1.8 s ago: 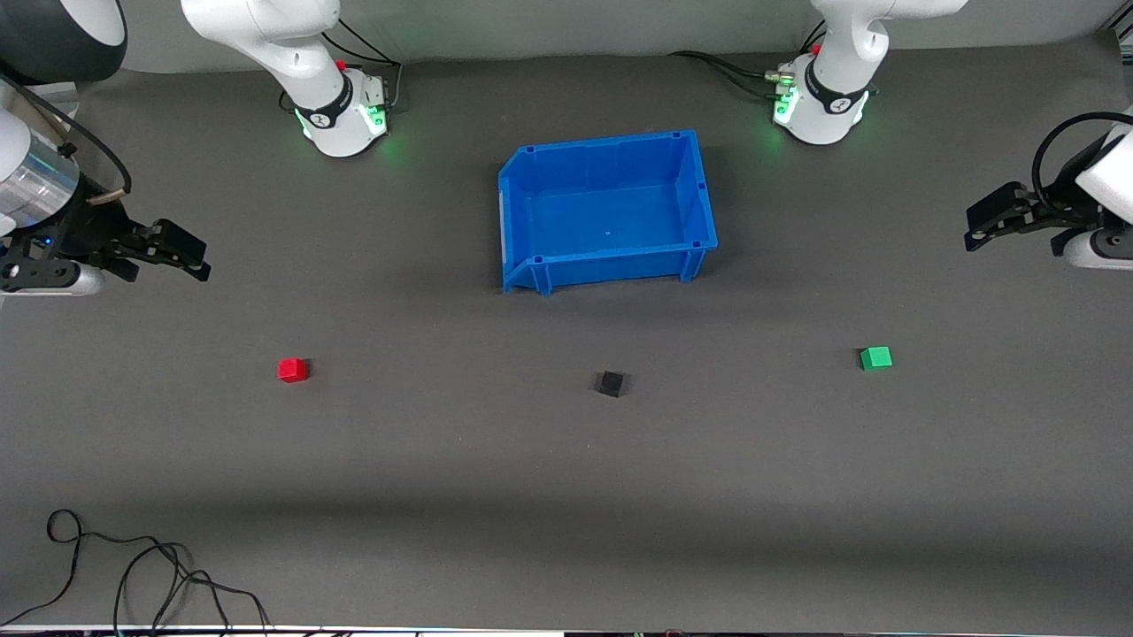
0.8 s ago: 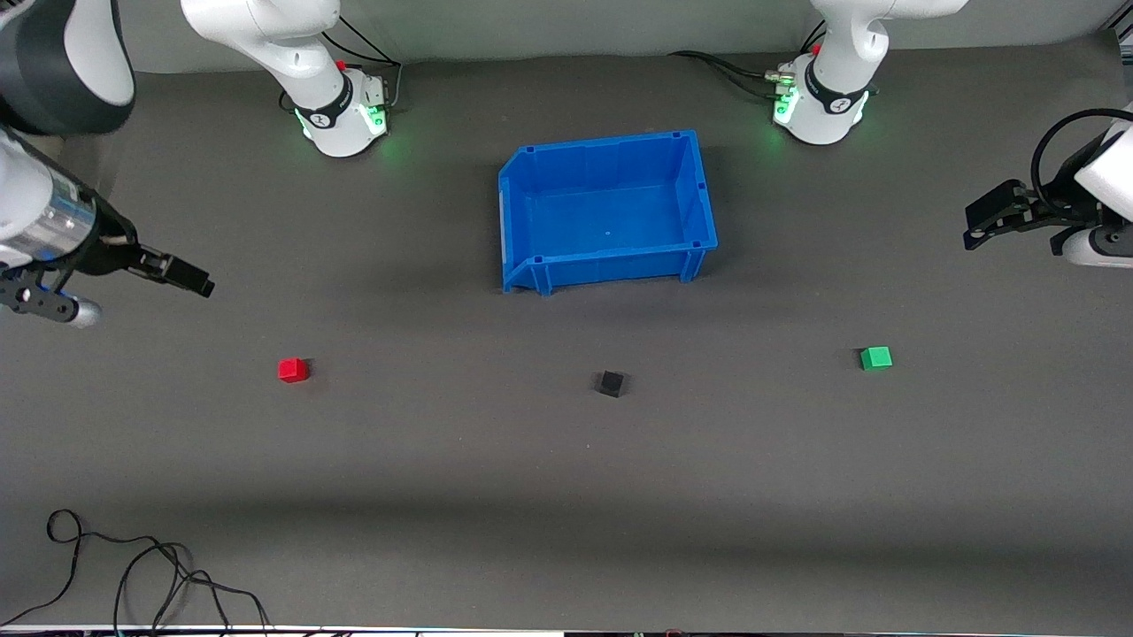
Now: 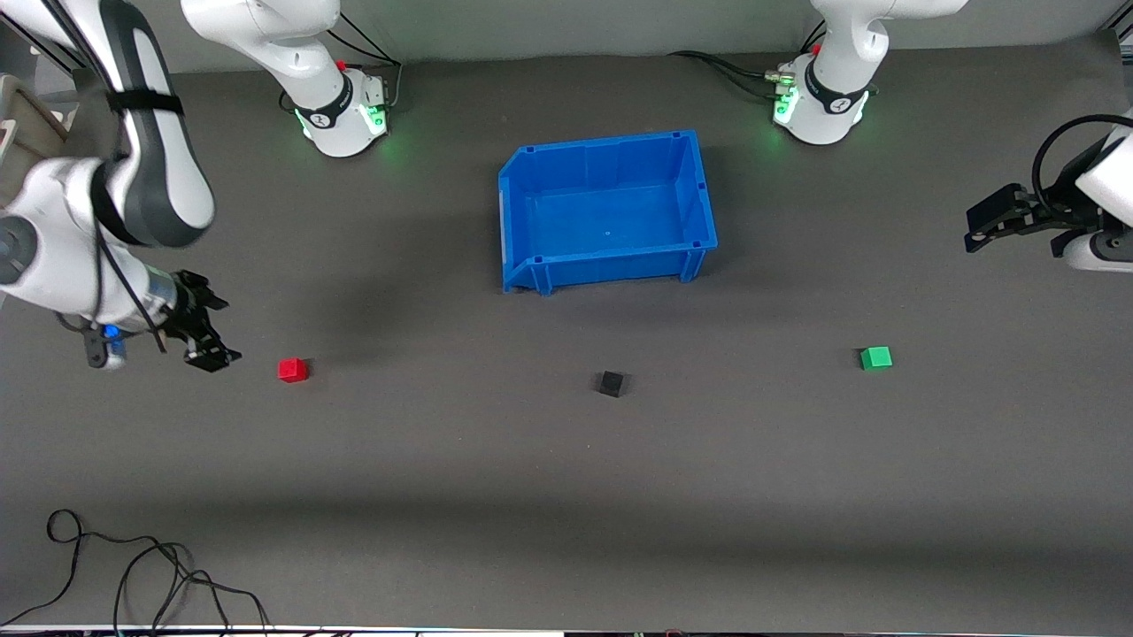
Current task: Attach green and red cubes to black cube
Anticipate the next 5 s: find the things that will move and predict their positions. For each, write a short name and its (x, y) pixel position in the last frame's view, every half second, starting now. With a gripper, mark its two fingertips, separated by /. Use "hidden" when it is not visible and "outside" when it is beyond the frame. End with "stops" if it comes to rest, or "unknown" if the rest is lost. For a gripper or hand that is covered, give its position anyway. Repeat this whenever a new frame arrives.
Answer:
red cube: (292, 370) (292, 370) (292, 370) (294, 371) (300, 374) (312, 379) (378, 389) (482, 393) (548, 395) (571, 387) (587, 380)
green cube: (876, 357) (876, 357) (876, 357) (876, 357) (876, 357) (876, 357) (876, 357) (876, 357) (867, 361) (843, 370) (815, 373)
robot's left gripper: (971, 245)/(1051, 250) (1006, 263)/(1068, 234) (1026, 280)/(1048, 220) (1006, 320)/(1009, 256) (939, 352)/(932, 298) (914, 374)/(903, 325) (897, 387)/(883, 341) (885, 380)/(872, 338) (878, 372)/(873, 354) (861, 388)/(857, 370) (807, 386)/(806, 368)
robot's right gripper: (227, 311)/(238, 358) (262, 338)/(266, 381) (276, 343)/(279, 385) (287, 352)/(290, 392) (292, 365)/(293, 384) (308, 371)/(310, 390) (370, 383)/(373, 402) (489, 386)/(486, 406) (557, 380)/(553, 400) (577, 374)/(572, 392) (591, 369)/(587, 387)

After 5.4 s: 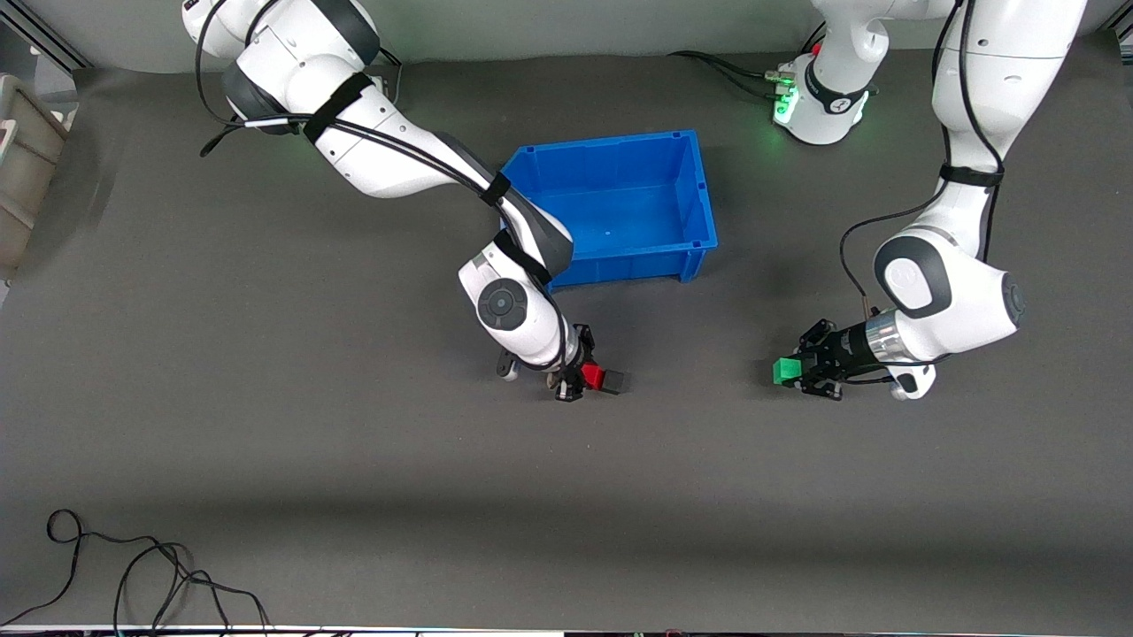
green cube: (788, 370) (760, 372) (729, 371) (698, 370) (667, 371) (637, 375) stops
robot's left gripper: (785, 384)/(784, 366) (758, 384)/(758, 367) (742, 383)/(742, 366) (708, 383)/(707, 366) (663, 383)/(662, 365) (634, 386)/(633, 369) (631, 392)/(629, 361) (664, 416)/(661, 370) (808, 391)/(822, 344) (939, 322)/(979, 294) (992, 269)/(1058, 262)
robot's right gripper: (593, 366)/(588, 385) (592, 369)/(589, 388) (592, 369)/(590, 387) (592, 367)/(593, 386) (592, 367)/(594, 385) (591, 366)/(592, 387) (587, 355)/(588, 397) (561, 354)/(564, 401) (444, 318)/(459, 366) (325, 298)/(365, 334) (161, 285)/(213, 302)

